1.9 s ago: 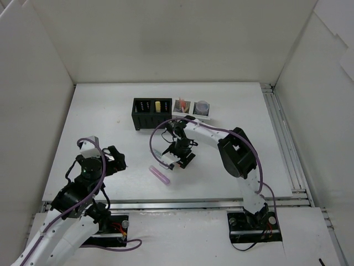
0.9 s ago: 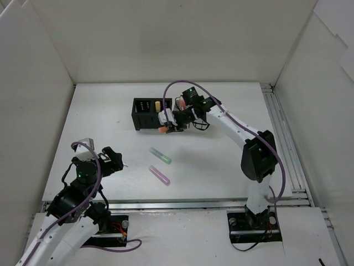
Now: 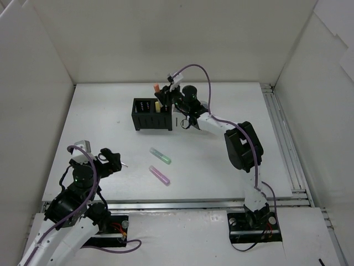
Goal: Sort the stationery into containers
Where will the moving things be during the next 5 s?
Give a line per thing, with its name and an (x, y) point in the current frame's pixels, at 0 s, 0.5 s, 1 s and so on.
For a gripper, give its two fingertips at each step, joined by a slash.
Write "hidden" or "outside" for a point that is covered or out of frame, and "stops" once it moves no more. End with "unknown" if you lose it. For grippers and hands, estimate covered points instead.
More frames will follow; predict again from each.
orange highlighter: (159, 94) (161, 108) (163, 111) (165, 109) stops
green highlighter: (160, 156) (160, 156) (160, 156) (160, 156) (160, 156) hidden (160, 156) (159, 156) hidden (163, 92) (161, 95)
robot's left gripper: (99, 160)/(119, 153) (104, 160)/(124, 155) (133, 138)/(151, 146) (165, 97)/(173, 117) (166, 139)/(165, 158) (166, 151)/(163, 168) (169, 151)/(166, 164) (167, 159)/(167, 160) (178, 133)/(178, 135) (170, 87)/(172, 89) (167, 90)/(169, 92)
robot's right gripper: (155, 92)/(158, 91) (155, 105)/(166, 97) (171, 104)/(187, 96) (210, 118)/(229, 118) (229, 129)/(250, 132) (218, 134)/(238, 134) (222, 133)/(242, 133) (224, 135)/(244, 135) (229, 136)/(250, 136) (228, 138)/(249, 138) (228, 139)/(248, 138)

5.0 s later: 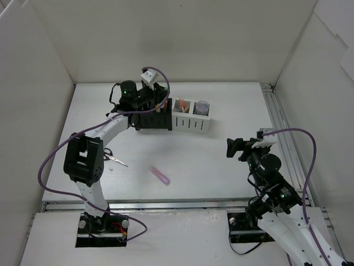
green highlighter: (161, 94) (161, 103) (163, 109) (163, 110) (163, 110) (163, 110) (163, 110) hidden hidden hidden (163, 110)
purple highlighter: (159, 175) (159, 175) (159, 175) (159, 175) (159, 175) (162, 161) (168, 117) (165, 106) hidden hidden (164, 109)
robot's left gripper: (167, 90)/(169, 91) (160, 96)/(168, 99) (142, 91)/(160, 97) (112, 145)/(131, 140) (102, 155)/(120, 147) (101, 158)/(119, 149) (98, 160)/(117, 151) (94, 166)/(113, 155) (94, 167)/(112, 155) (90, 166)/(106, 151) (84, 169)/(98, 152)
robot's right gripper: (228, 139)/(248, 138) (221, 142)/(241, 138) (195, 153)/(211, 141) (164, 176)/(176, 161) (163, 182)/(167, 176) (164, 167)/(165, 163) (178, 115)/(177, 112) (172, 102)/(169, 100) (171, 109)/(162, 102) (165, 100)/(159, 82) (186, 88)/(202, 74)

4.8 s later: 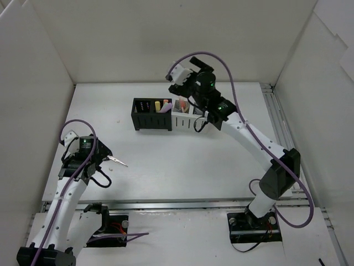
black-handled scissors: (112, 158) (112, 158) (112, 158) (112, 158) (112, 158) (112, 158) (112, 157) (113, 130) (126, 99) (140, 89) (143, 102)
robot's left gripper: (87, 167)/(102, 151) (84, 169)/(99, 153) (84, 169)/(99, 154) (84, 170)/(99, 154) (84, 169)/(98, 154) (94, 163)/(101, 155) (99, 158)/(100, 157) (99, 142)/(99, 142) (111, 81)/(111, 81) (130, 77)/(130, 77) (128, 89)/(136, 90)
robot's right gripper: (181, 81)/(195, 63) (177, 98)/(191, 85) (165, 104)/(177, 90) (173, 92)/(188, 81) (191, 93)/(212, 86) (202, 108)/(223, 104) (212, 108)/(234, 106) (217, 110)/(240, 109) (219, 114)/(242, 112) (224, 115)/(247, 113) (227, 116)/(250, 115)

